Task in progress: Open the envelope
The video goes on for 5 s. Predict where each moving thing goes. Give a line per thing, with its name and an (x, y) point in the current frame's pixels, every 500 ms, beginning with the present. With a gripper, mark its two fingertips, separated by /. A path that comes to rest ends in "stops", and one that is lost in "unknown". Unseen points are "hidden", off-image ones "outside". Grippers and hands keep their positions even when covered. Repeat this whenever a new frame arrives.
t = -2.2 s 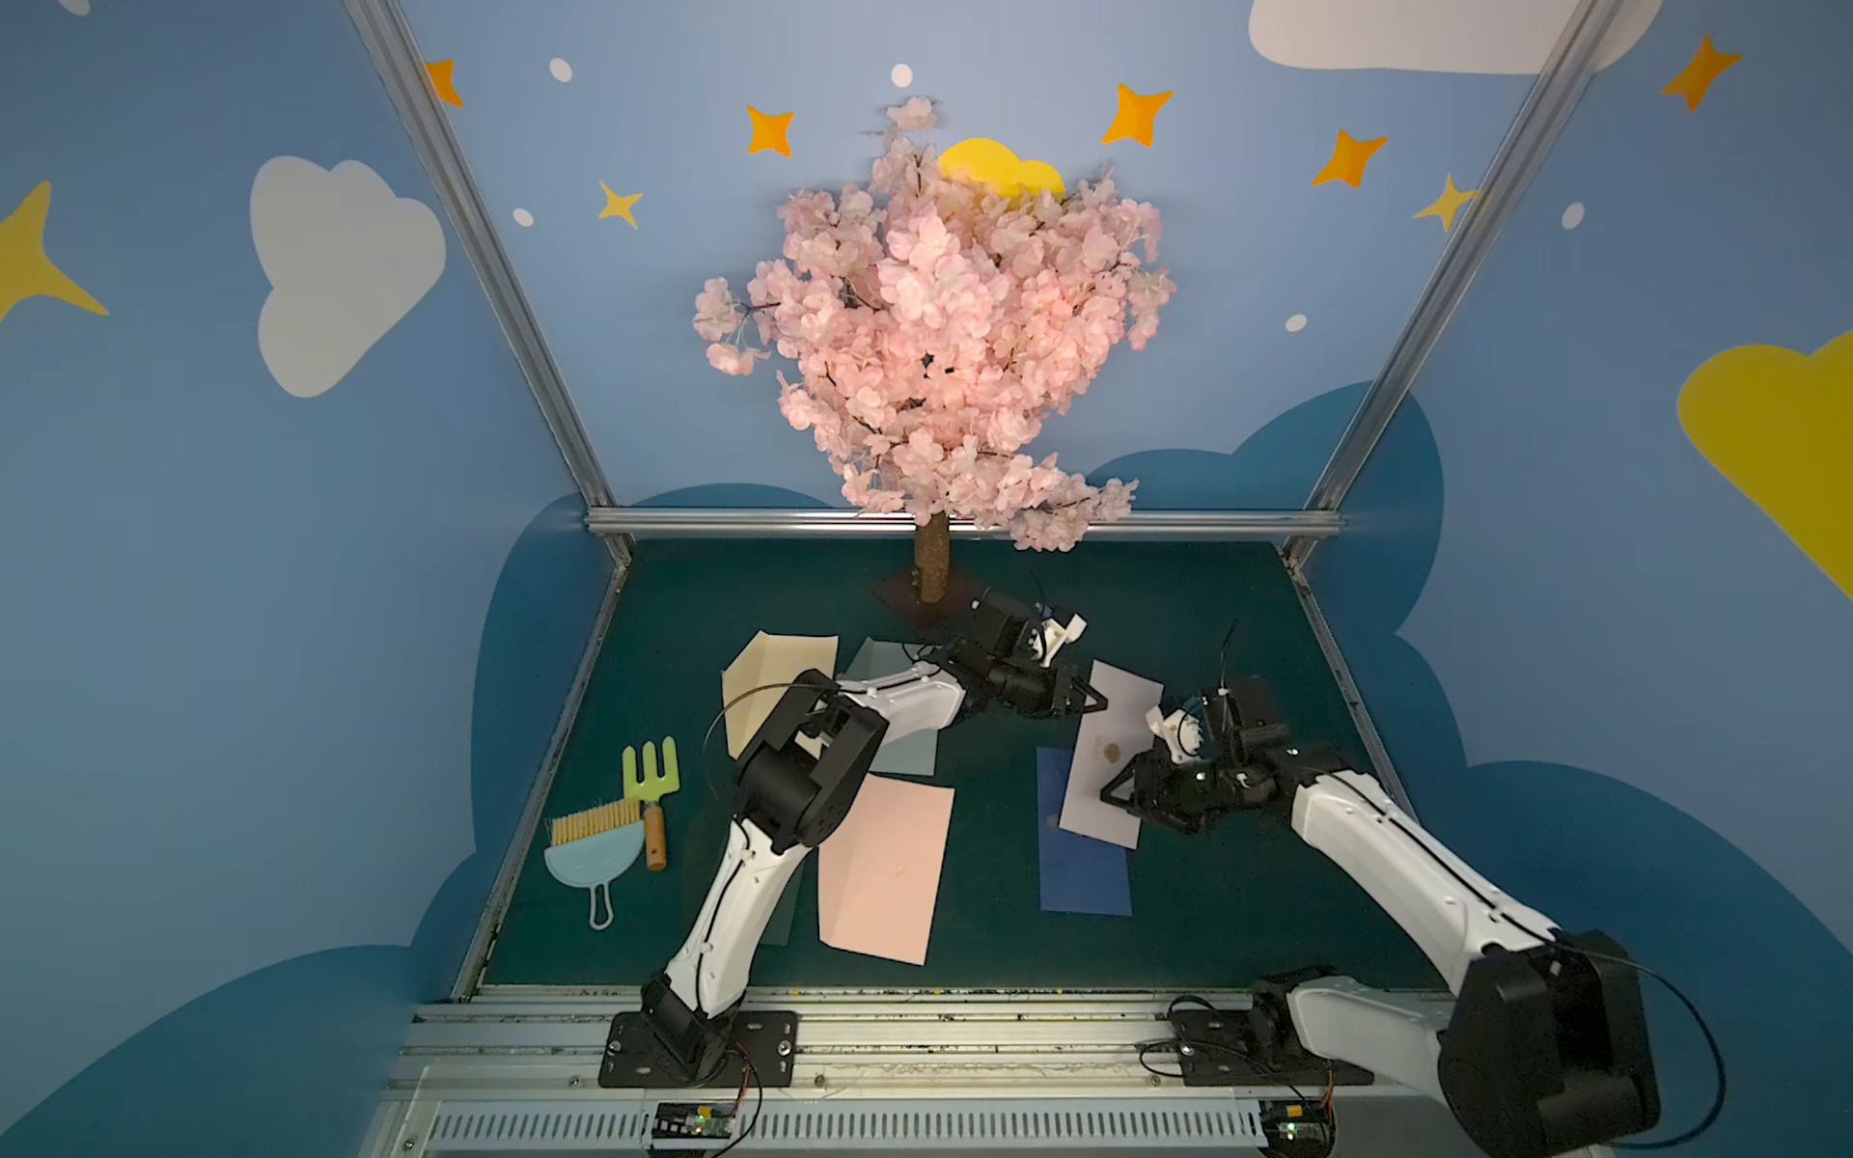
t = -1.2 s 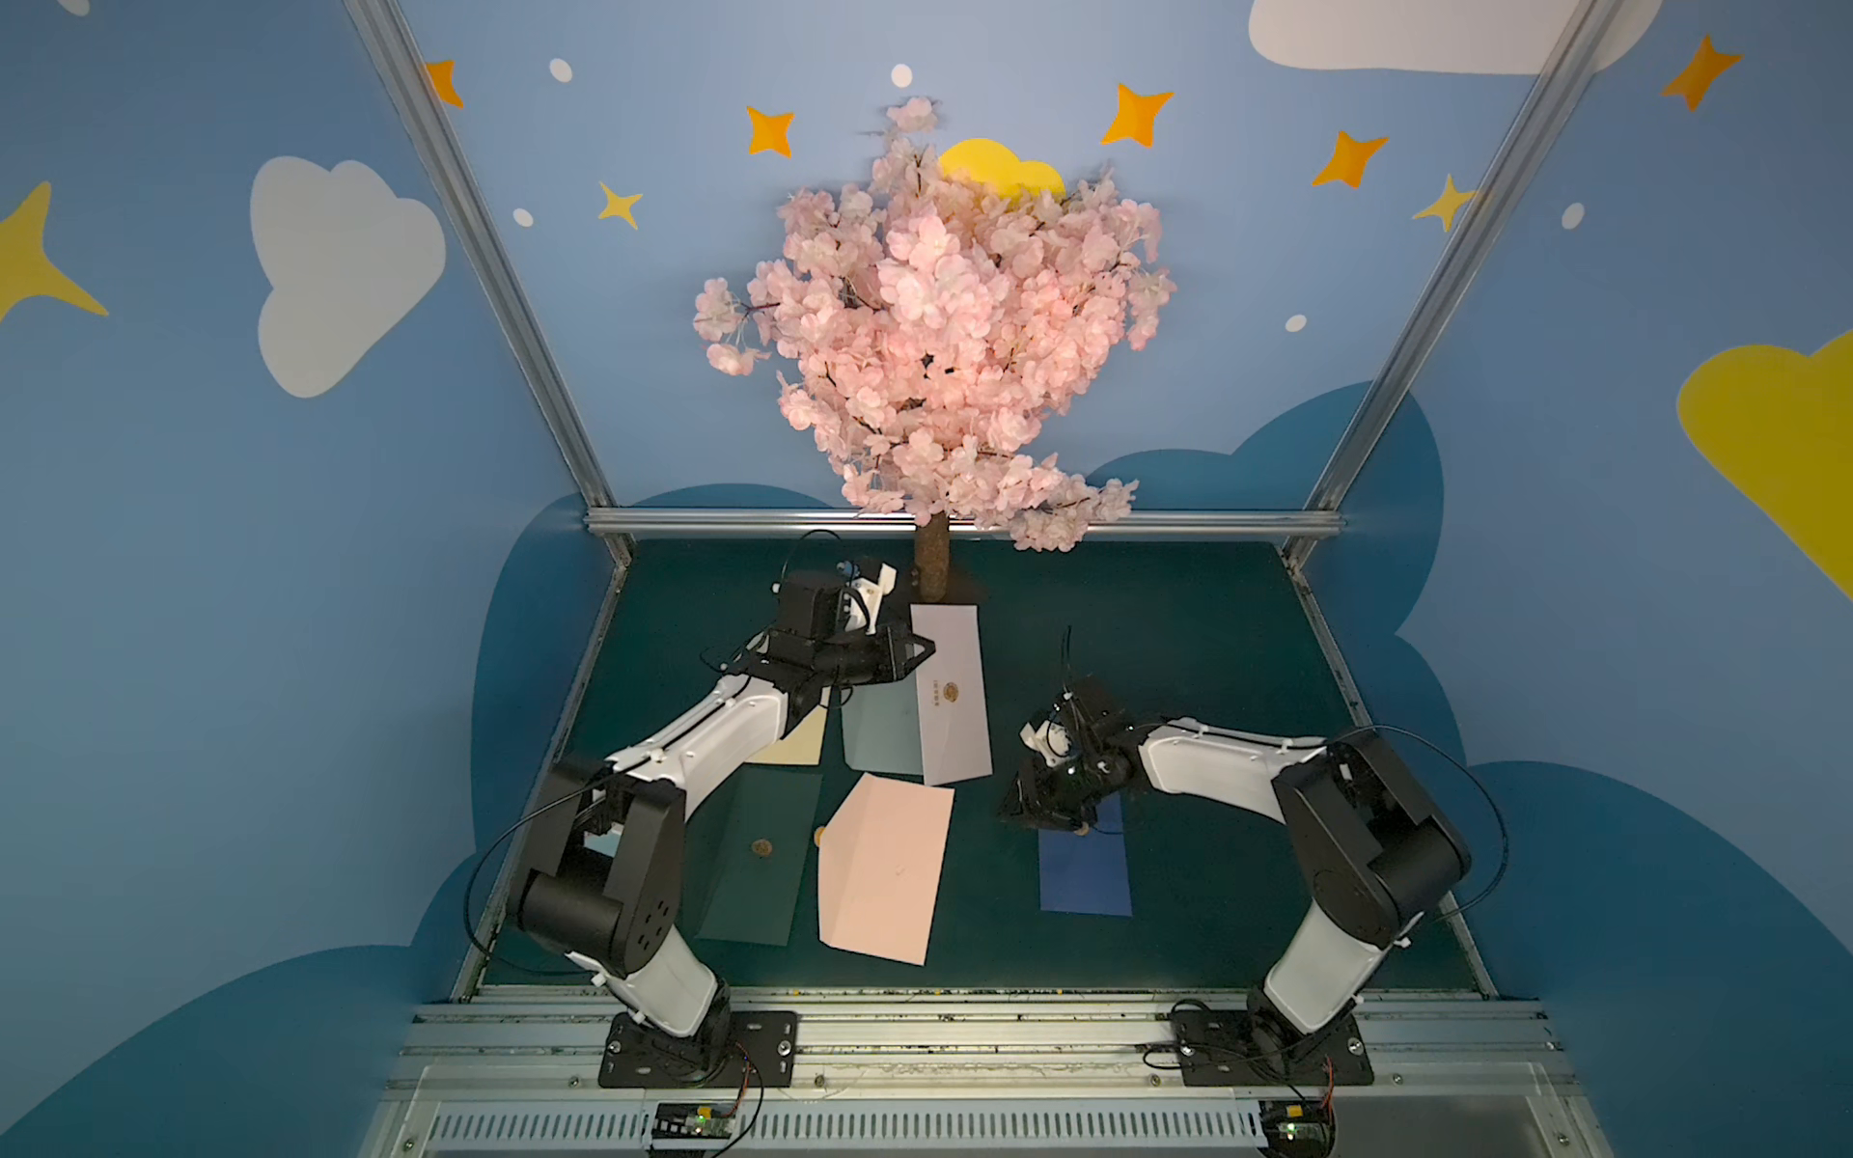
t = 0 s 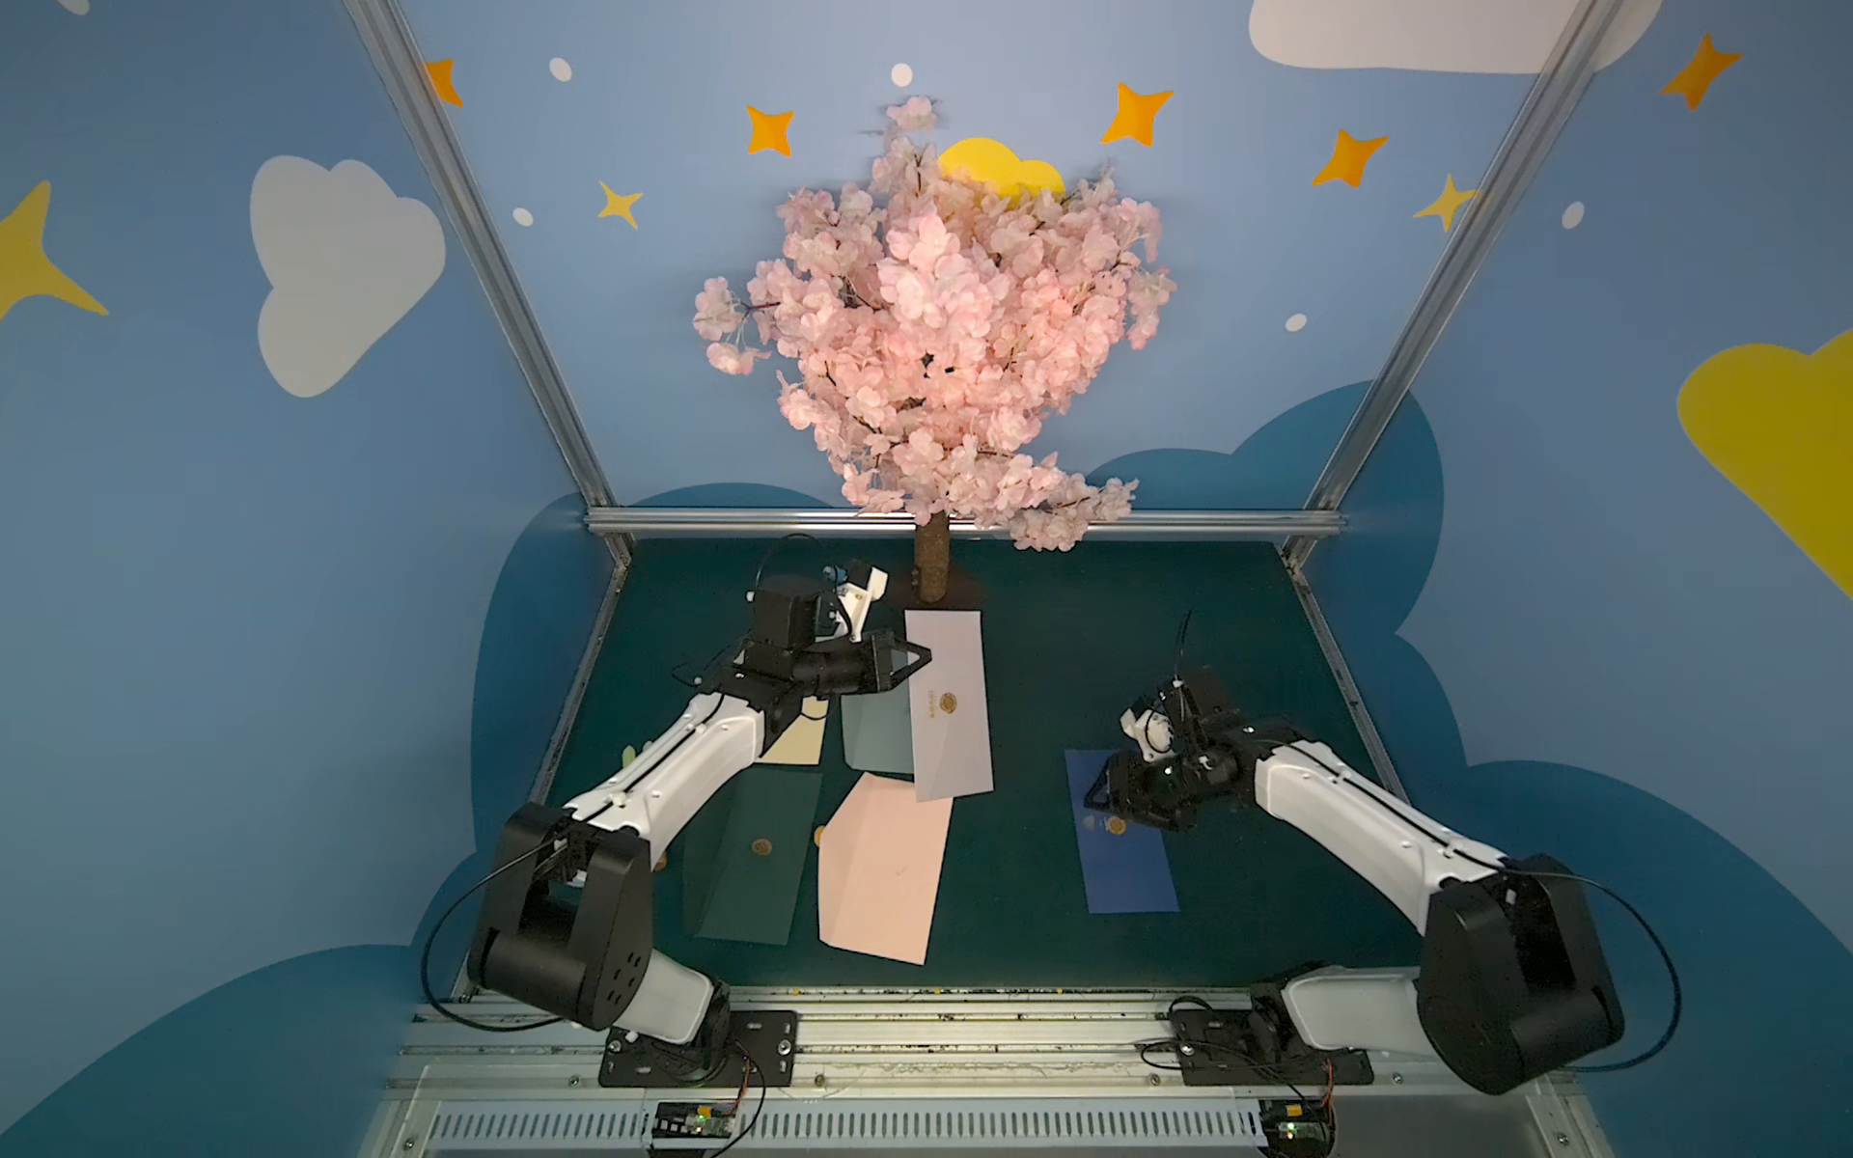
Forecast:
lilac envelope: (950, 703) (957, 716) (969, 735) (977, 738) (979, 744) (1005, 721) (998, 719) (996, 722) (996, 706) stops
robot's left gripper: (927, 652)/(928, 652) (936, 675)/(936, 675) (944, 672)/(944, 672) (955, 680)/(955, 680) (938, 675)/(945, 677) (928, 731)/(955, 749) (936, 752)/(972, 778) (923, 724)/(962, 746) (926, 741)/(967, 765) (934, 734)/(977, 755) (910, 727)/(956, 744)
robot's right gripper: (1087, 800)/(1119, 810) (1054, 727)/(1070, 735) (1024, 725)/(1030, 723) (996, 733)/(996, 733) (997, 730)/(997, 730) (1018, 708)/(1018, 708) (1004, 705)/(1005, 705) (1001, 715)/(1001, 715) (1005, 696)/(1005, 696) (1001, 697)/(1001, 697) (991, 703)/(991, 703)

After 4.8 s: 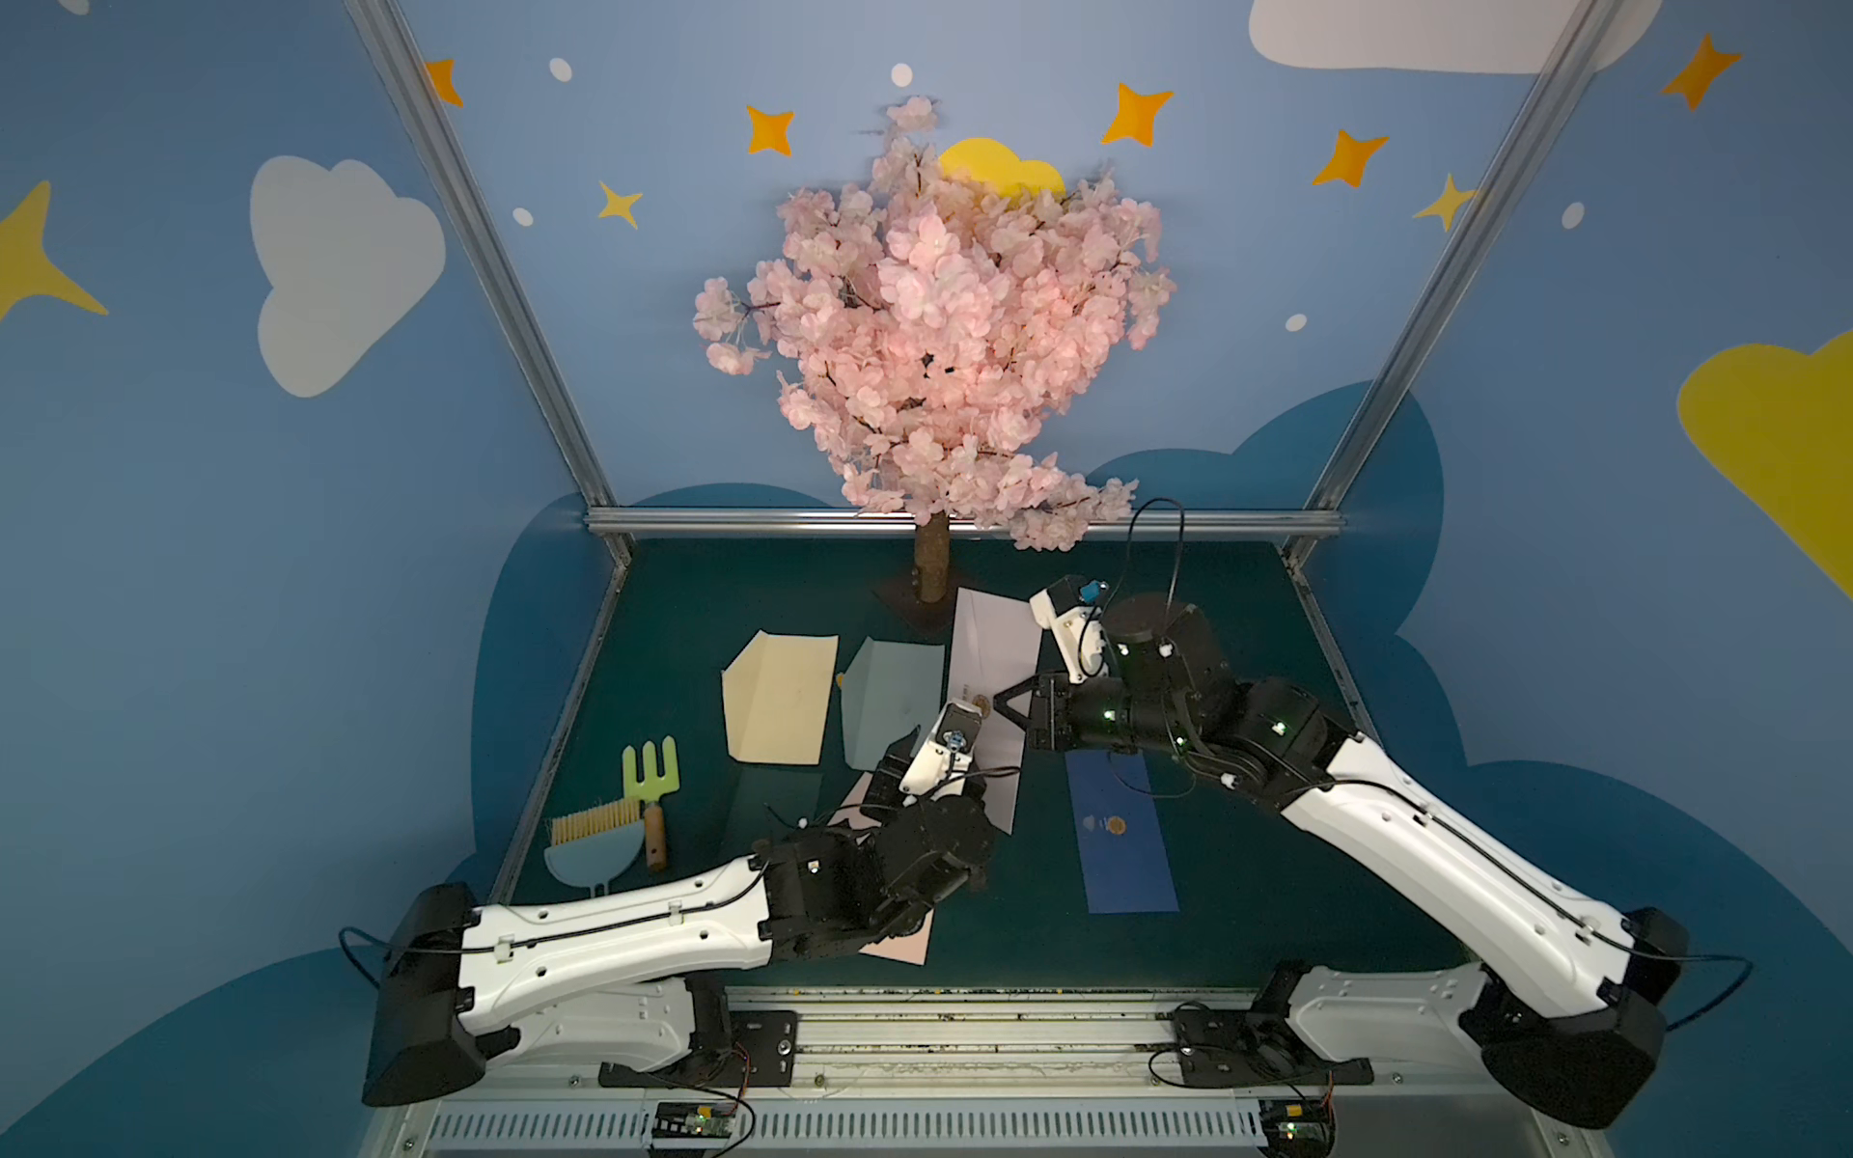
lilac envelope: (987, 709) (975, 715) (954, 727) (928, 743) (916, 750) (927, 733) (933, 727) (939, 719) (945, 711) (947, 699) (971, 672)
robot's left gripper: (918, 728)/(963, 745) (892, 720)/(938, 735) (869, 708)/(918, 720) (808, 710)/(859, 716) (812, 725)/(861, 734) (800, 736)/(851, 752) (848, 764)/(869, 776) (876, 761)/(876, 761) (876, 757)/(877, 757) (901, 748)/(901, 748) (922, 726)/(922, 726)
robot's right gripper: (995, 702)/(995, 702) (984, 702)/(984, 702) (971, 724)/(971, 724) (951, 736)/(951, 736) (927, 746)/(927, 746) (965, 727)/(965, 727) (967, 727)/(967, 727) (966, 722)/(966, 722) (979, 718)/(1000, 714) (1019, 711)/(1060, 706) (1082, 724)/(1126, 718)

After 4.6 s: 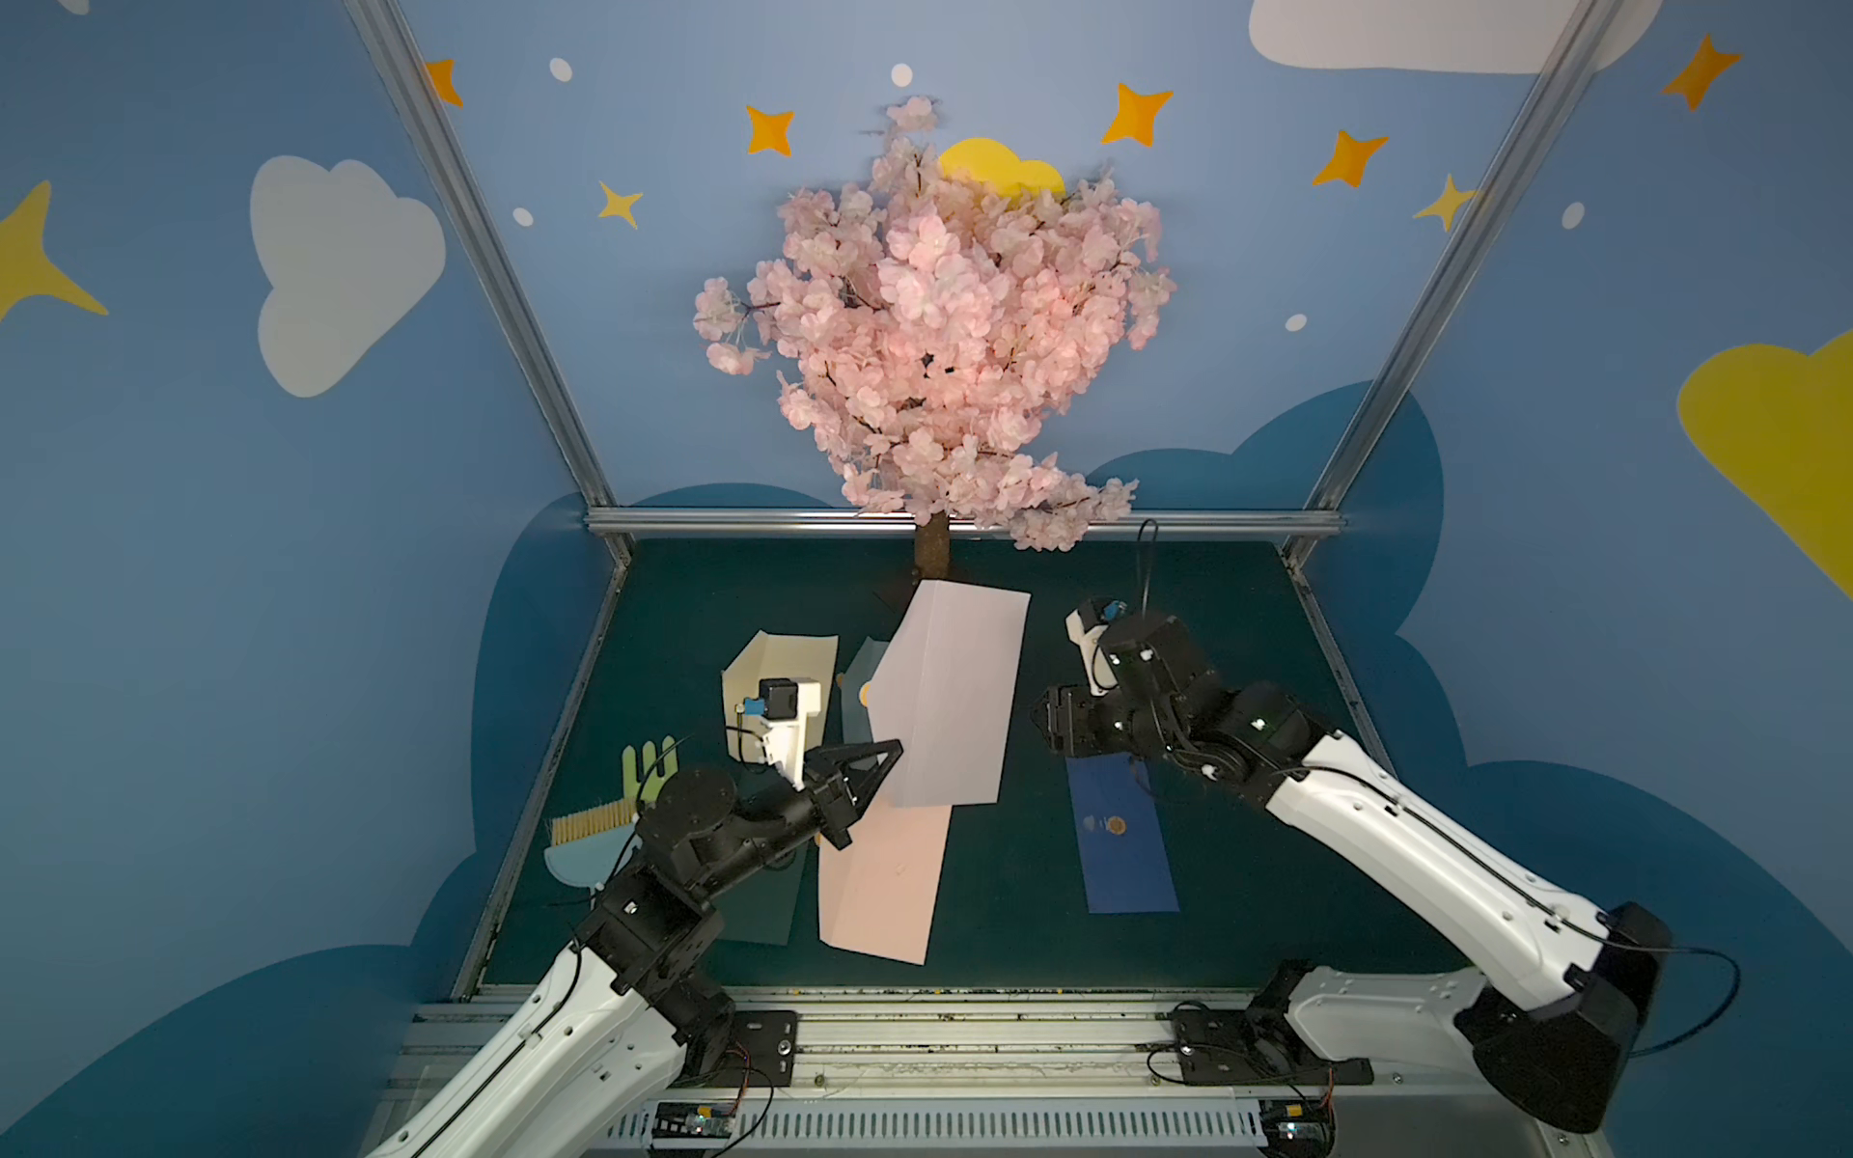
lilac envelope: (947, 698) (975, 668) (1000, 647) (1011, 680) (1015, 702) stops
robot's left gripper: (899, 744)/(899, 744) (929, 719)/(929, 719) (985, 661)/(986, 661) (982, 686)/(982, 686) (976, 709)/(982, 706) (948, 724)/(964, 717) (984, 737)/(1004, 732) (1050, 790)/(1070, 785) (1064, 806)/(1084, 800) (1095, 806)/(1115, 801) (1092, 807)/(1113, 803)
robot's right gripper: (1032, 709)/(1074, 704) (1083, 729)/(1127, 723) (1091, 740)/(1134, 734) (1095, 744)/(1139, 738) (1094, 745)/(1138, 739) (1093, 758)/(1137, 752) (1126, 796)/(1170, 808) (1113, 825)/(1151, 843) (1119, 849)/(1156, 869) (1117, 865)/(1152, 883) (1105, 900)/(1142, 915)

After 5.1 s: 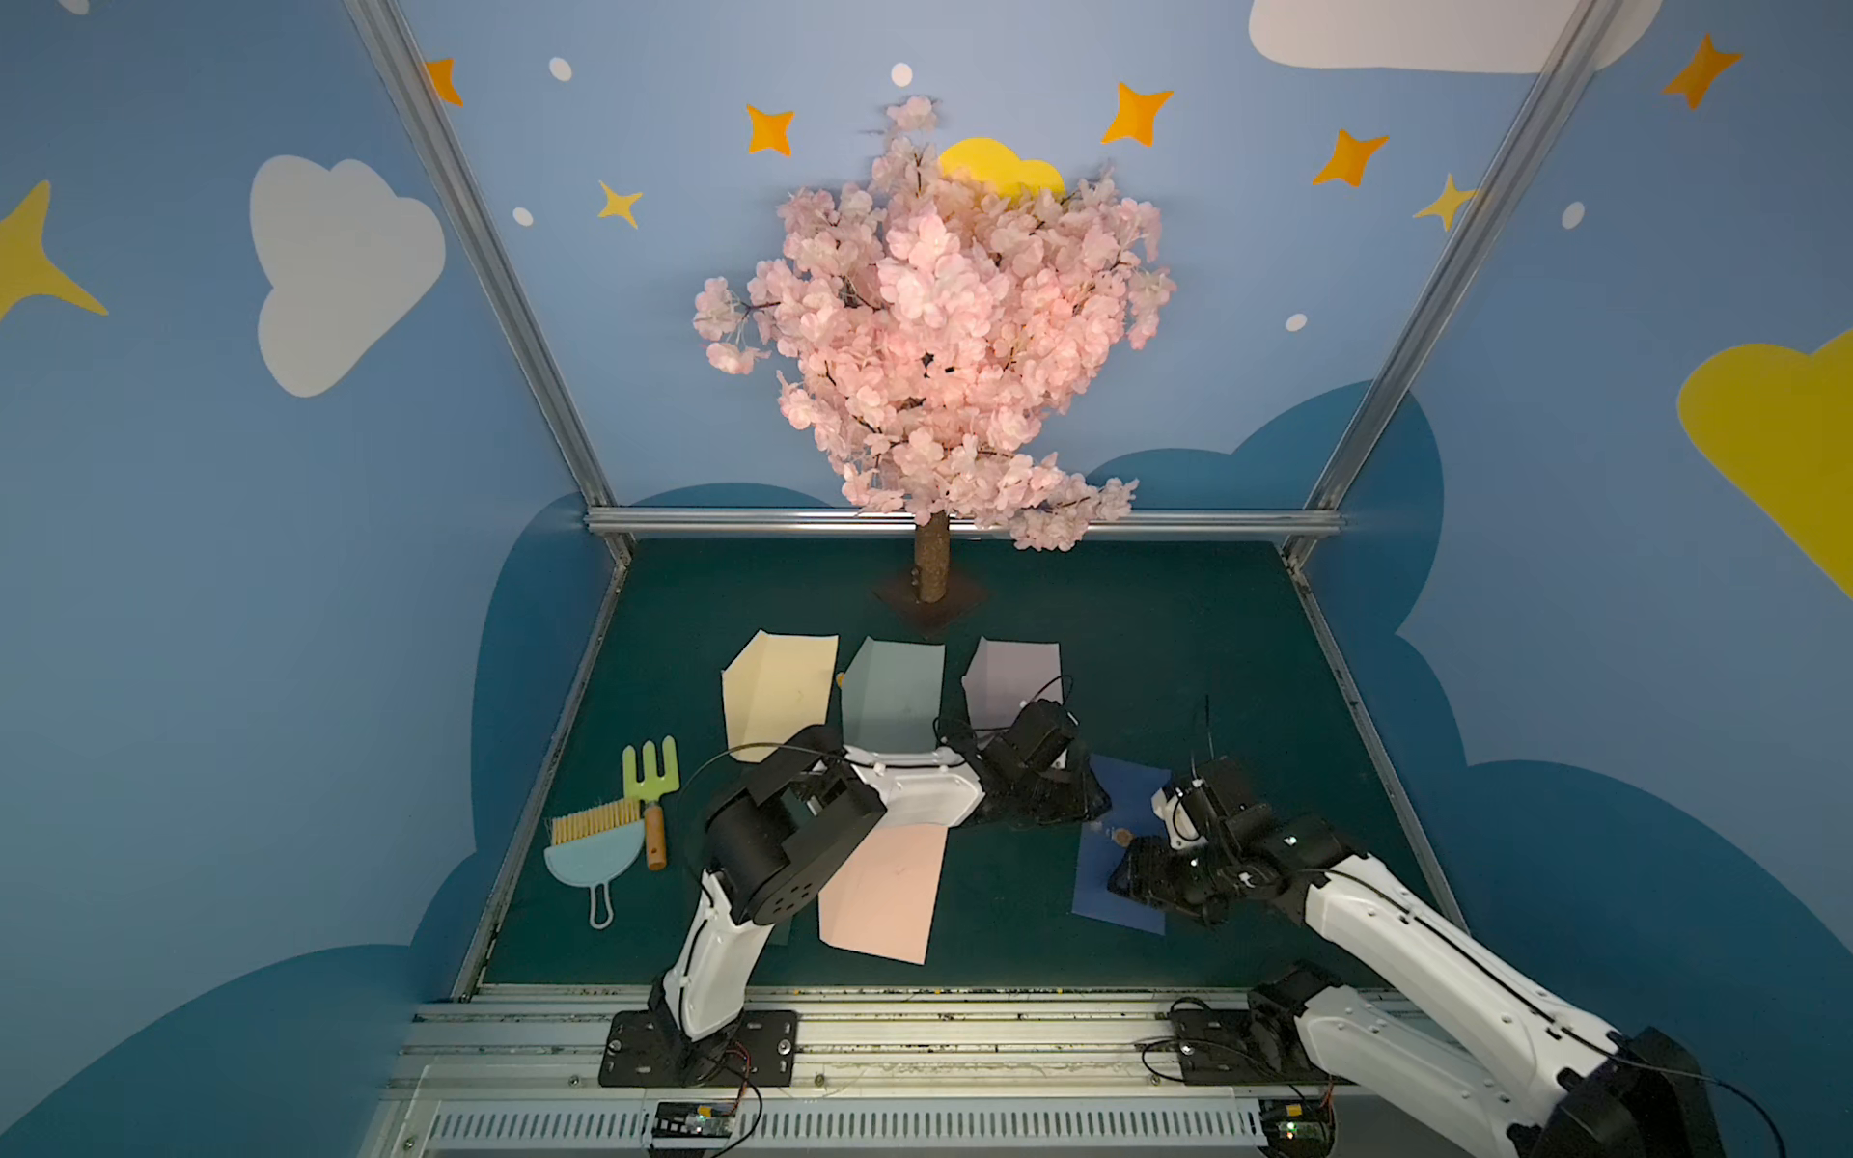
robot's left gripper: (1089, 804)/(1109, 800) (1090, 799)/(1111, 795) (1074, 808)/(1094, 803) (1074, 812)/(1094, 807) (1055, 804)/(1076, 801) (1092, 827)/(1096, 827) (1080, 853)/(1082, 853) stops
robot's right gripper: (1112, 882)/(1151, 896) (1139, 879)/(1184, 898) (1126, 894)/(1168, 912) (1083, 912)/(1121, 924) (1090, 838)/(1131, 849) (1181, 787)/(1214, 817) (1180, 798)/(1209, 830) (1183, 792)/(1211, 825) (1169, 777)/(1192, 803) (1150, 768)/(1170, 786) (1126, 772)/(1139, 785)

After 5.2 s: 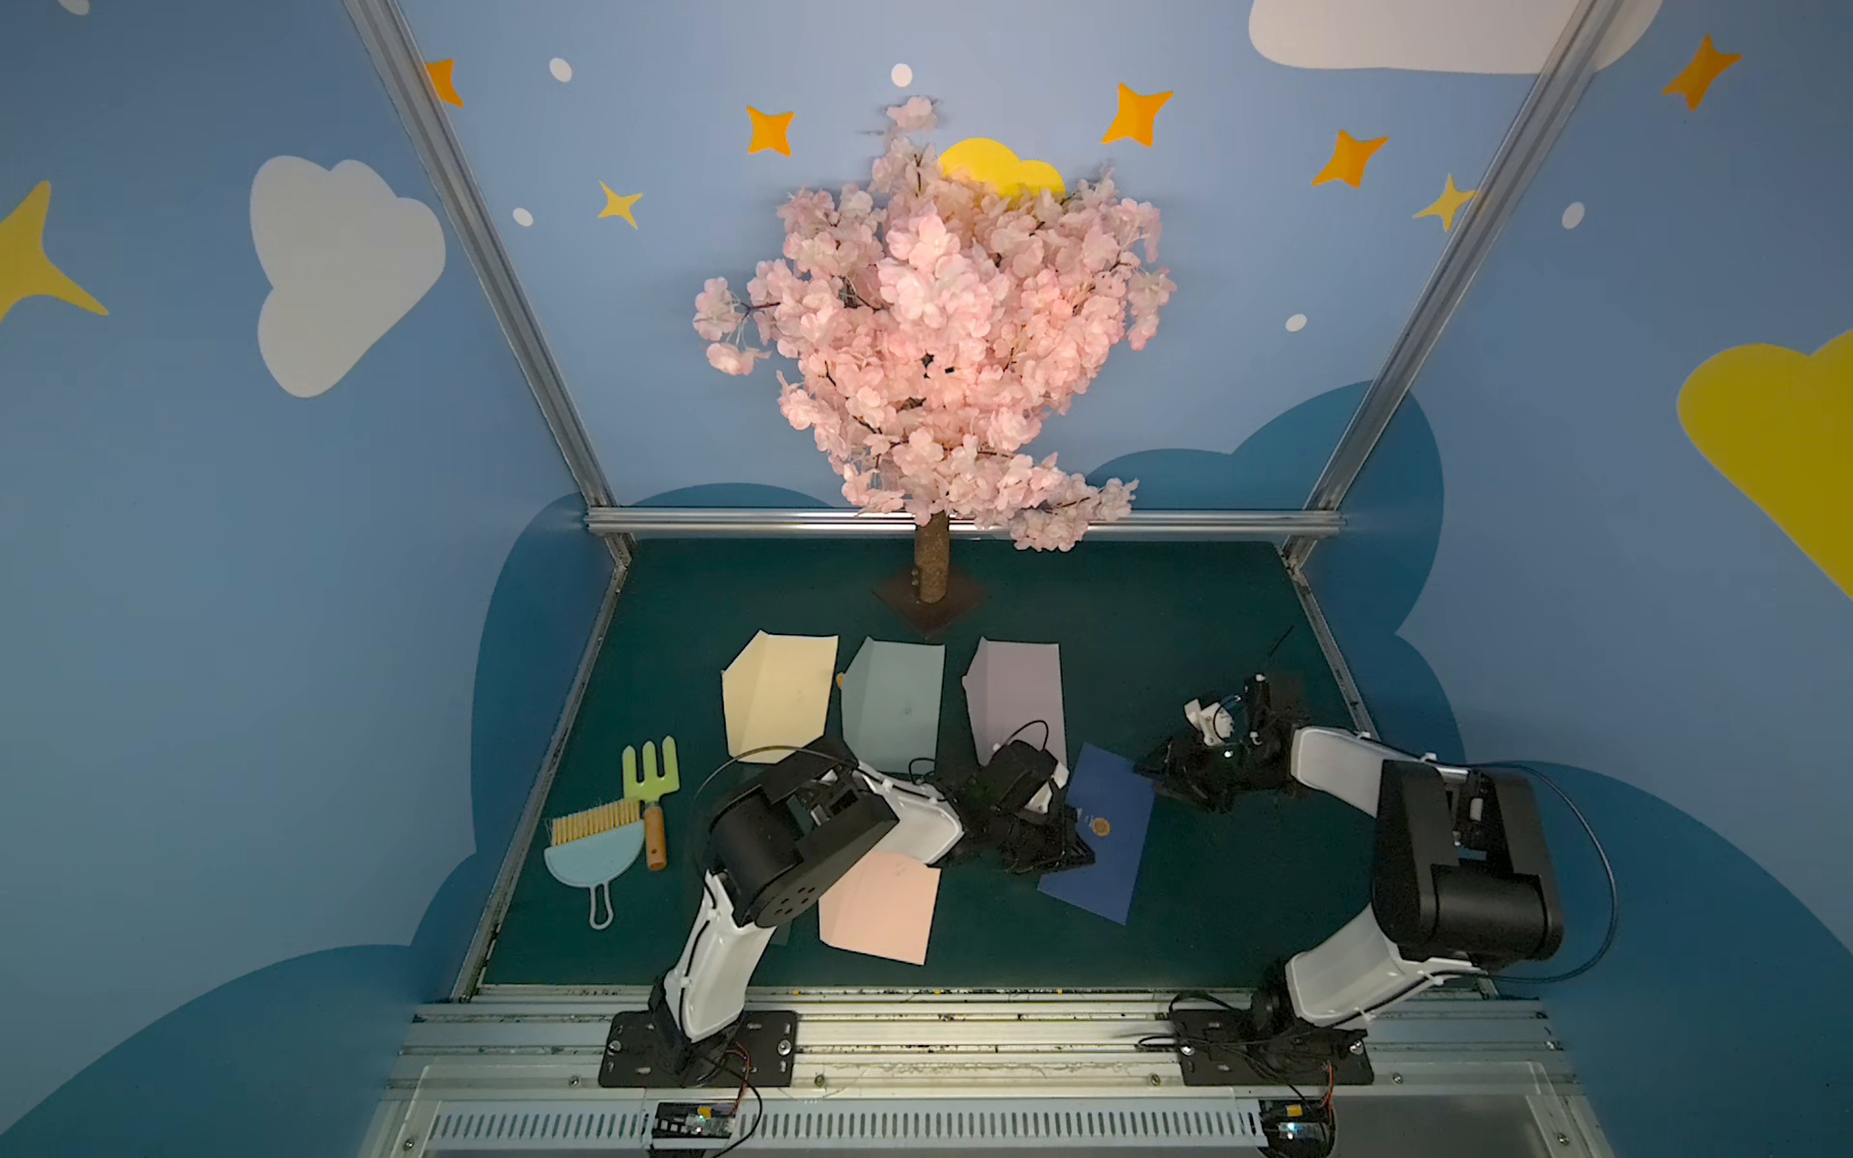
dark blue envelope: (1097, 831) (1097, 831) (1097, 831) (1097, 831) (1092, 831) (1084, 836) (1080, 839) (1078, 842) (1057, 881) (1055, 891) (1040, 893)
robot's left gripper: (1091, 858)/(1091, 858) (1093, 857)/(1093, 857) (1095, 857)/(1095, 857) (1095, 857)/(1095, 857) (1097, 857)/(1097, 857) (1097, 857)/(1097, 857) (1098, 856)/(1098, 856) (1083, 826)/(1084, 826) (983, 845)/(984, 845) (1015, 842)/(1015, 842) (1046, 825)/(1047, 825)
robot's right gripper: (1138, 767)/(1155, 783) (1149, 748)/(1166, 764) (1140, 751)/(1158, 767) (1136, 754)/(1156, 771) (1094, 761)/(1109, 775) (1083, 772)/(1093, 781) (1073, 788)/(1083, 796) (1089, 794)/(1106, 803) (1079, 872)/(1102, 880) (1073, 896)/(1099, 905) (1066, 895)/(1093, 904)

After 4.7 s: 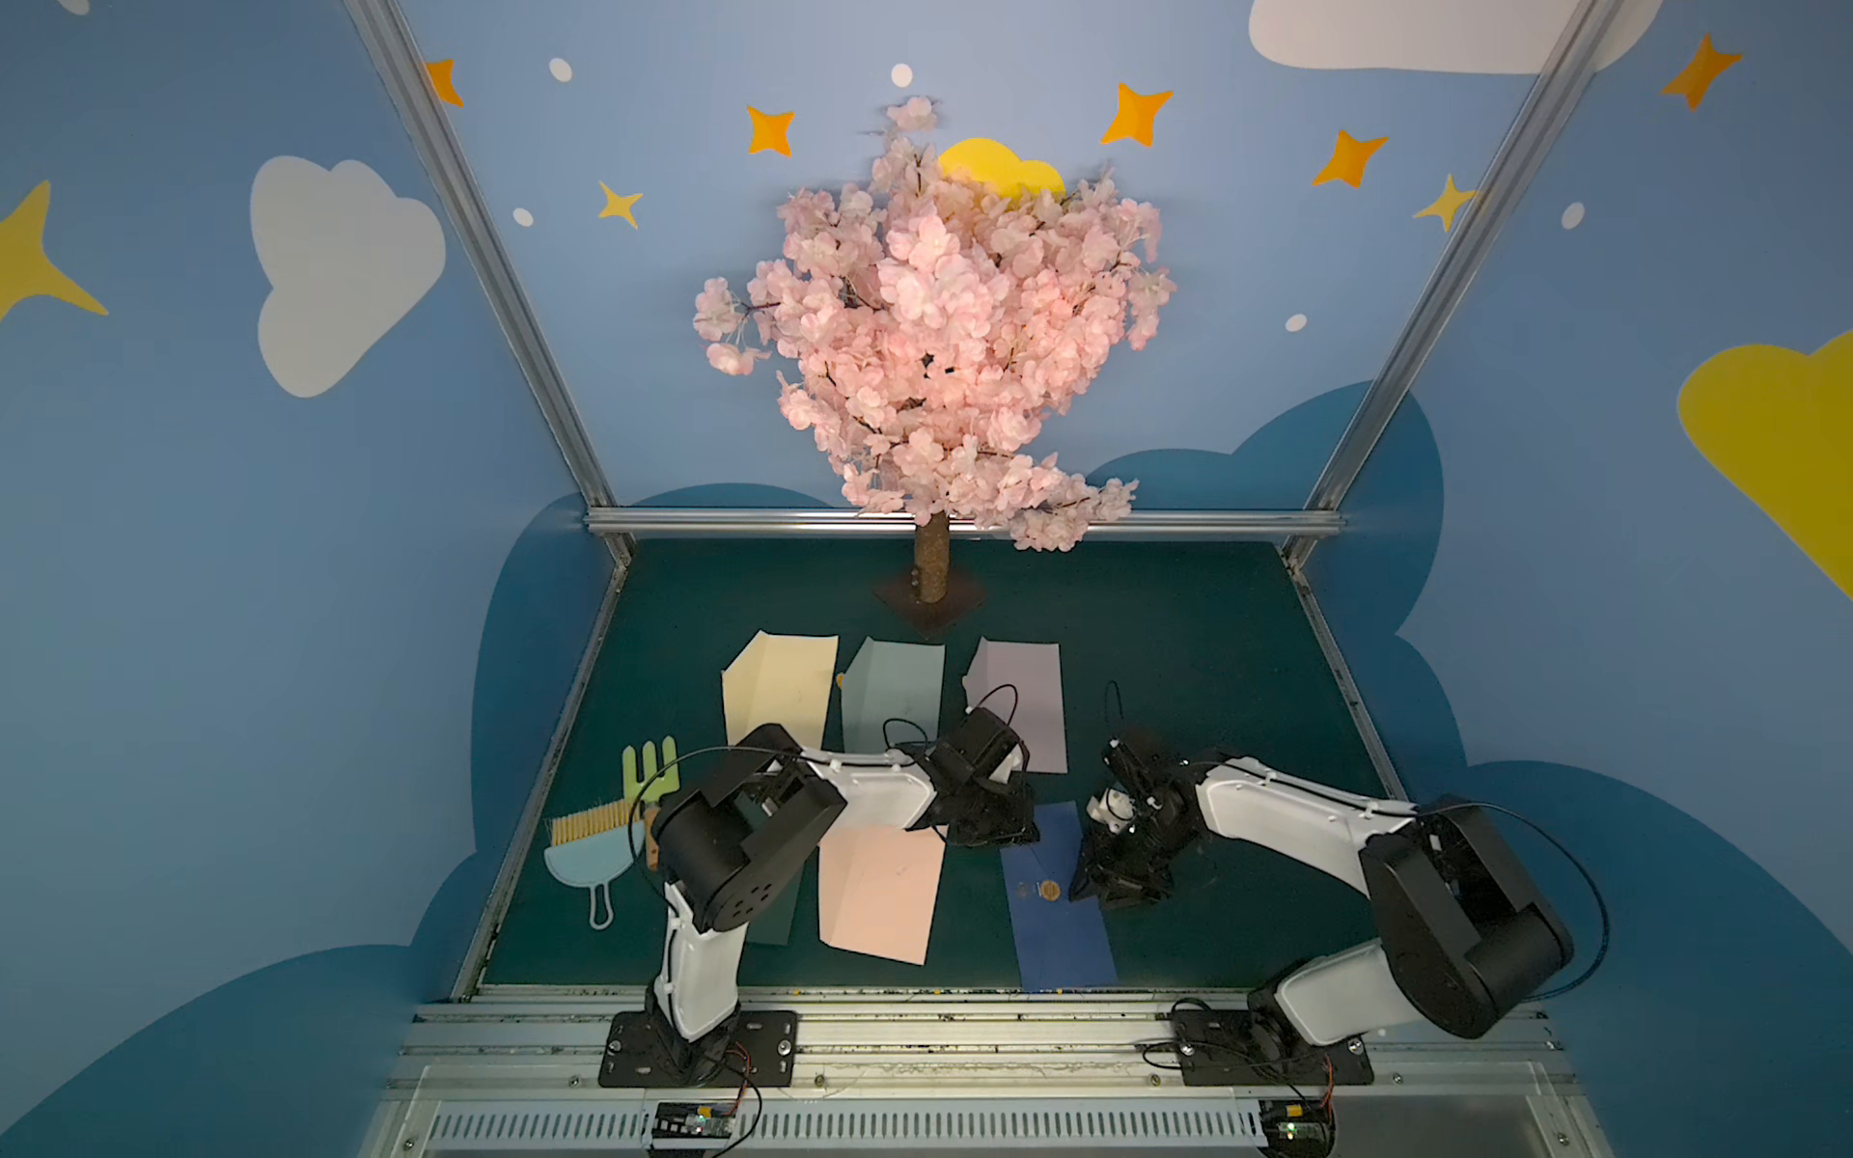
dark blue envelope: (1054, 895) (1034, 892) (1010, 877) (1002, 868) stops
robot's left gripper: (1036, 834)/(1036, 834) (1050, 819)/(1050, 819) (1036, 795)/(1036, 795) (1028, 768)/(1028, 768) (966, 866)/(967, 866) (966, 881)/(966, 881) (976, 892)/(977, 892) (981, 891)/(981, 891) stops
robot's right gripper: (1071, 895)/(1097, 904) (1052, 897)/(1079, 905) (1028, 887)/(1055, 896) (1014, 867)/(1043, 874) (1080, 783)/(1105, 795) (1066, 780)/(1083, 792) (1065, 784)/(1079, 794) (1057, 790)/(1069, 798) (1051, 786)/(1062, 795) (1046, 781)/(1058, 792) (1045, 800)/(1057, 811)

